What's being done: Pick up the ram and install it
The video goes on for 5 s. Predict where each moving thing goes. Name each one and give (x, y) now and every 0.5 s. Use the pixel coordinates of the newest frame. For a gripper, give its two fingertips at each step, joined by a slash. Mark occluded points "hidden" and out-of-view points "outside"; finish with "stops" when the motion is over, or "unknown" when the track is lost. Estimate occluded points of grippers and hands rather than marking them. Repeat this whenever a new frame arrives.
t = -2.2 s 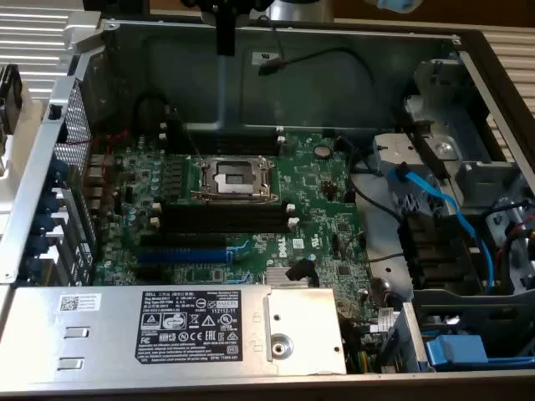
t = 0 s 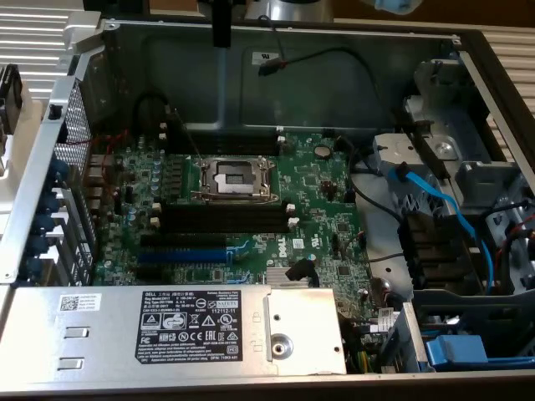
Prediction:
gripper: (220, 41)/(220, 41) (204, 40)/(204, 40) (192, 39)/(192, 39) (165, 35)/(164, 35) (137, 31)/(136, 31) (108, 26)/(108, 26) (80, 25)/(80, 25) (51, 23)/(51, 23) (21, 20)/(21, 20) outside outside

